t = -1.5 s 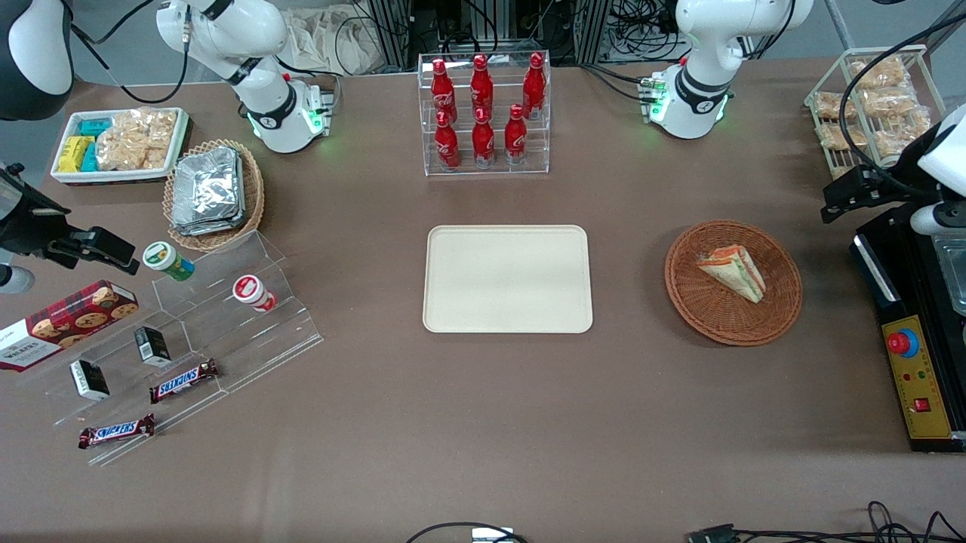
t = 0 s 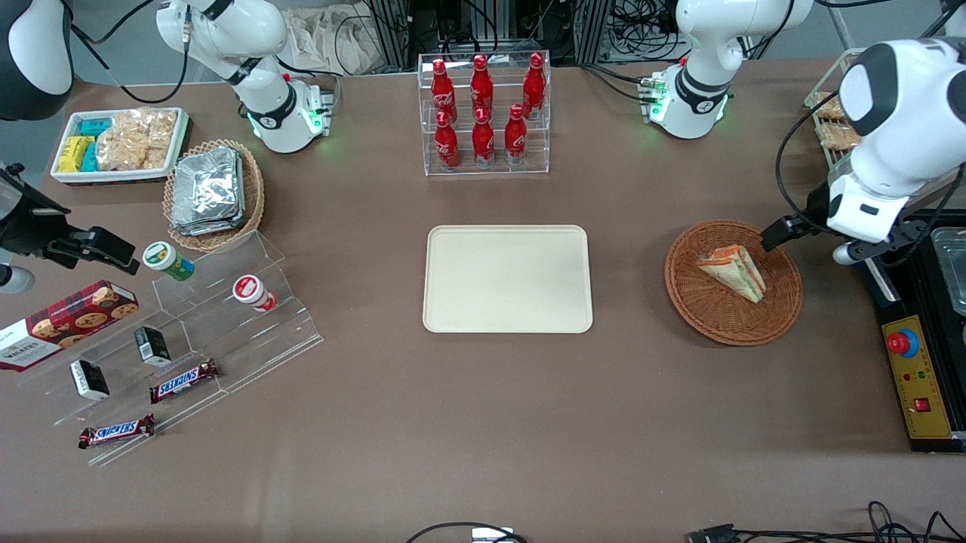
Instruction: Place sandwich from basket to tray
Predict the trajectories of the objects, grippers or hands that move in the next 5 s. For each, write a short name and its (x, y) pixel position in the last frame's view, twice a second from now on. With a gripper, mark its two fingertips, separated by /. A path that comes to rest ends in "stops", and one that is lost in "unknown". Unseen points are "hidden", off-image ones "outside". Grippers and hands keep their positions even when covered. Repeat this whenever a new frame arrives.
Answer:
wrapped triangular sandwich: (734, 271) (734, 271) (734, 271) (734, 271) (734, 272) (734, 273) (722, 272) (708, 270) (694, 269) (650, 273) (602, 278)
gripper: (766, 247)/(810, 231) (747, 260)/(781, 240) (732, 269)/(763, 248) (731, 274)/(759, 252) (723, 278)/(748, 256) (726, 275)/(738, 266) (742, 263)/(749, 260) (736, 256)/(744, 257) (694, 252)/(703, 254) (627, 244)/(636, 246) (586, 248)/(594, 251)

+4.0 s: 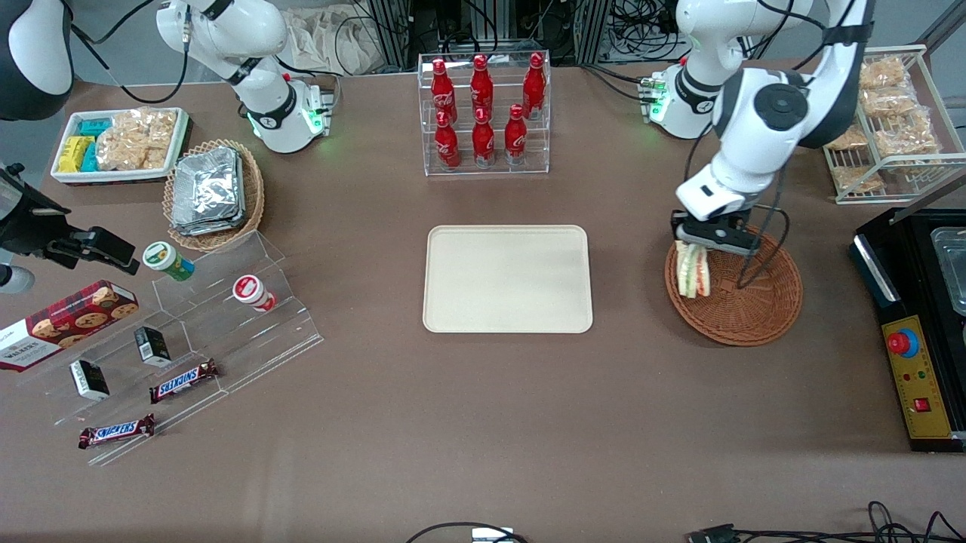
wrapped triangular sandwich: (693, 268) (645, 274) (598, 279) (575, 278) (565, 275) (555, 271) stops
gripper: (688, 252)/(697, 254) (622, 243)/(630, 246) (585, 249)/(592, 252) (562, 264)/(569, 266) (551, 261)/(558, 263) (546, 261)/(563, 265) (537, 265)/(576, 271) (566, 297)/(611, 293) (637, 324)/(685, 310) (672, 319)/(723, 304) (736, 292)/(795, 286)

